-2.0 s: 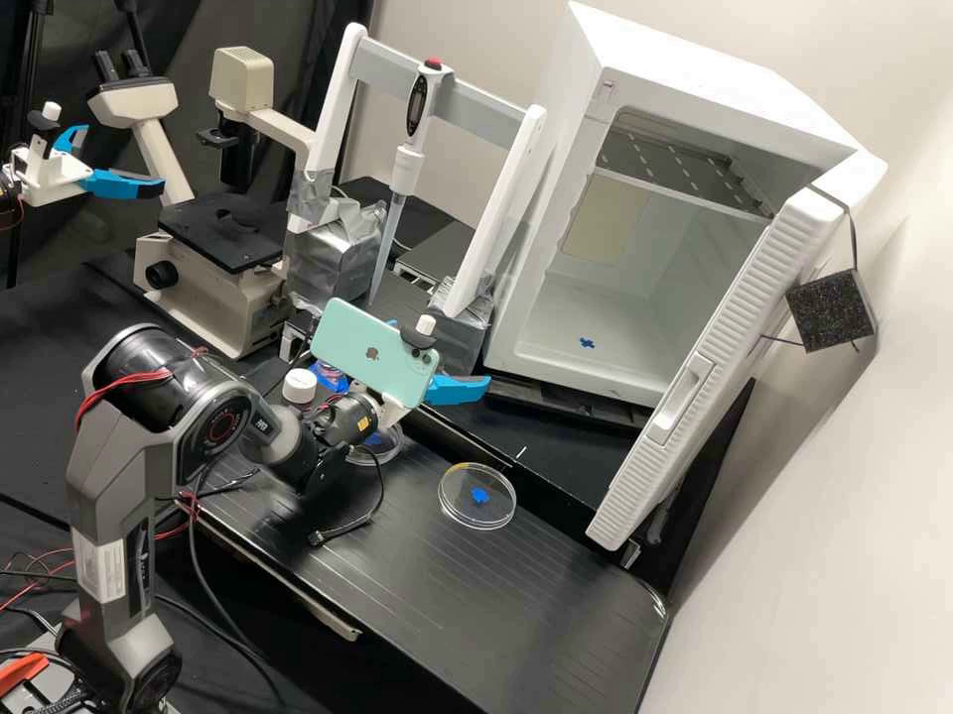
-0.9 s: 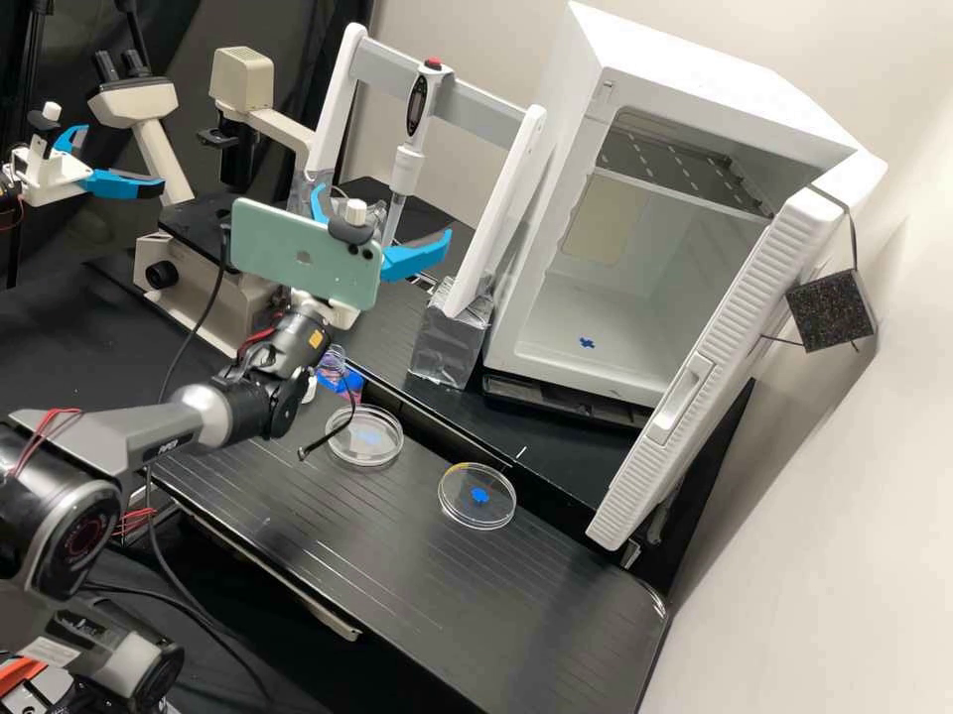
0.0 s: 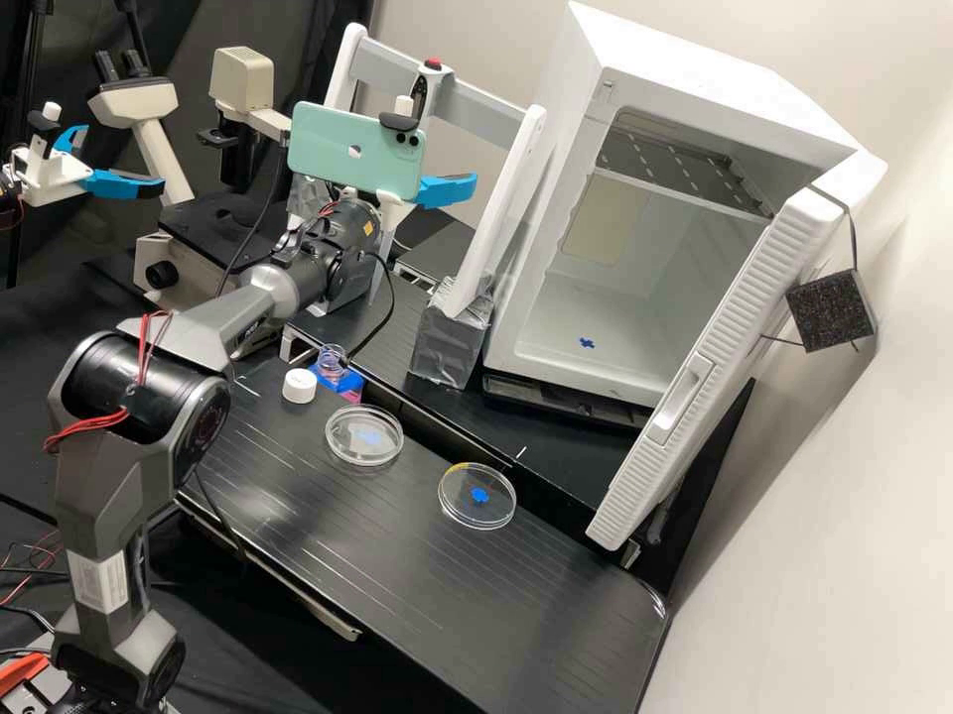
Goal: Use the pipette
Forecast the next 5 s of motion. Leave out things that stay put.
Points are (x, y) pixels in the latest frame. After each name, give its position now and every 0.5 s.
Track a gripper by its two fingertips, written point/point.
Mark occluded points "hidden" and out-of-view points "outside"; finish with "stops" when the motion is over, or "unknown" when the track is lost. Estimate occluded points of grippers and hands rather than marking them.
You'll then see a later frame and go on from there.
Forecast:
robot's right gripper: (434, 163)/(406, 154) (431, 154)/(403, 145) (430, 155)/(402, 147) (430, 155)/(402, 147) (429, 155)/(402, 147) (427, 162)/(399, 153) (427, 162)/(399, 153) (430, 162)/(402, 152) (439, 153)/(411, 143) (454, 158)/(426, 144) (444, 171)/(416, 154)

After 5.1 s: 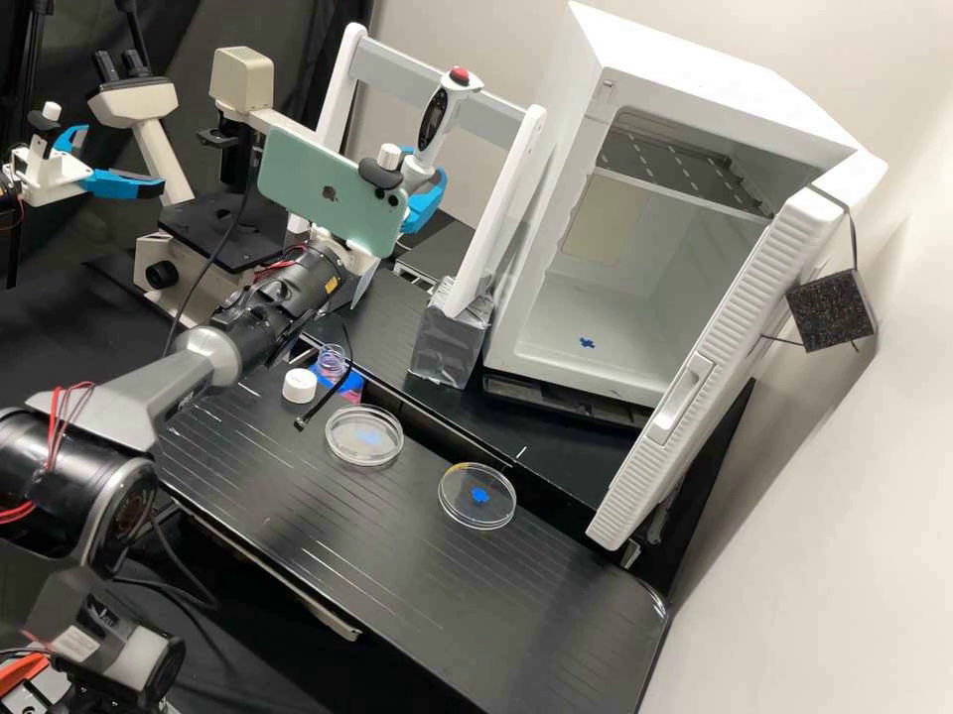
white pipette with red button: (415, 176) (400, 189) (384, 202) (373, 218) (368, 240) (360, 260) (348, 278) (350, 266) (356, 238) (358, 229) (388, 259)
robot's right gripper: (434, 177)/(406, 160) (404, 203)/(376, 188) (399, 205)/(371, 191) (397, 210)/(369, 197) (392, 244)/(364, 232) (372, 261)/(345, 249) (366, 279)/(340, 267) (370, 265)/(343, 252) (374, 233)/(346, 220) (385, 216)/(353, 203) (414, 274)/(382, 261)

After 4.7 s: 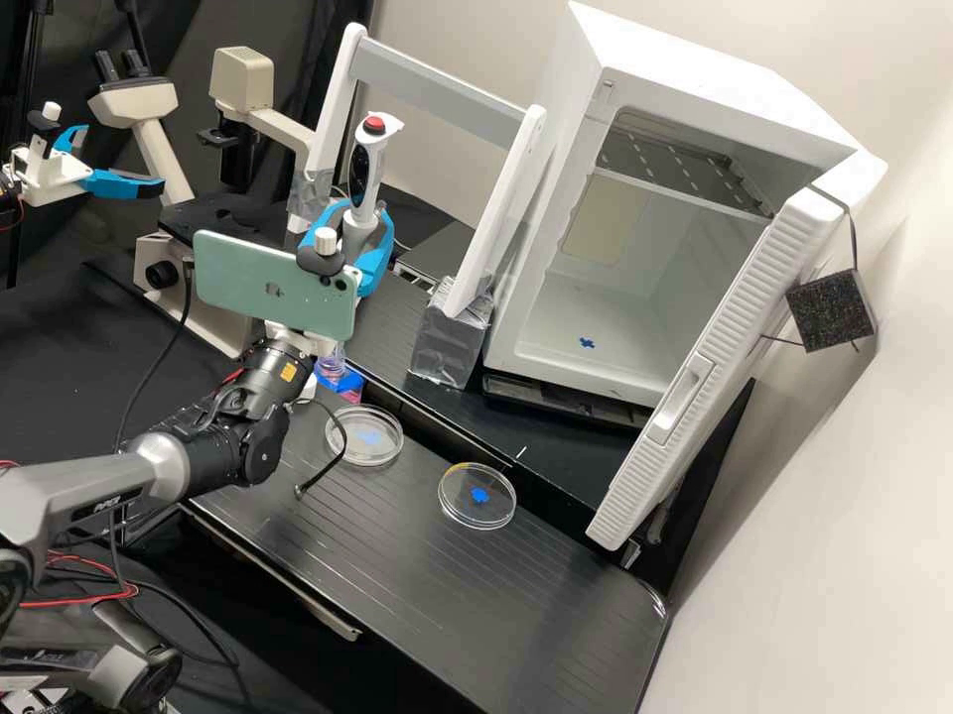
white pipette with red button: (357, 231) (408, 278) (412, 272) (407, 293) (401, 295) (399, 227) (412, 162) (424, 123) (383, 132) (380, 133) (403, 116)
robot's right gripper: (385, 228)/(352, 217) (434, 279)/(401, 264) (439, 274)/(406, 258) (436, 296)/(404, 278) (429, 296)/(397, 279) (399, 239)/(364, 228) (439, 162)/(406, 153) (450, 121)/(419, 110) (409, 137)/(380, 125) (386, 138)/(356, 128) (418, 102)/(387, 91)

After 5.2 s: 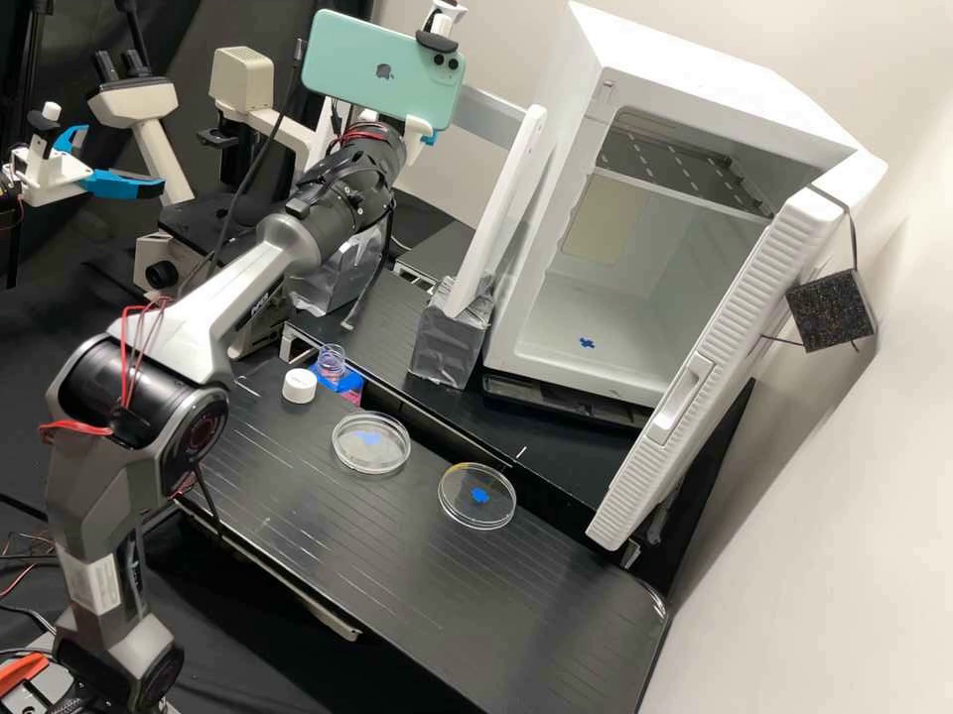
white pipette with red button: (412, 106) (415, 127) (414, 138) (416, 141) (416, 141) (409, 149) (407, 152) stops
robot's right gripper: (430, 106)/(399, 94) (429, 138)/(400, 126) (425, 143)/(397, 131) (423, 143)/(395, 131) (440, 132)/(411, 122) (422, 151)/(394, 140) (417, 158)/(389, 147) (417, 157)/(389, 146) (456, 176)/(346, 131) (463, 176)/(353, 131) (458, 185)/(343, 128)

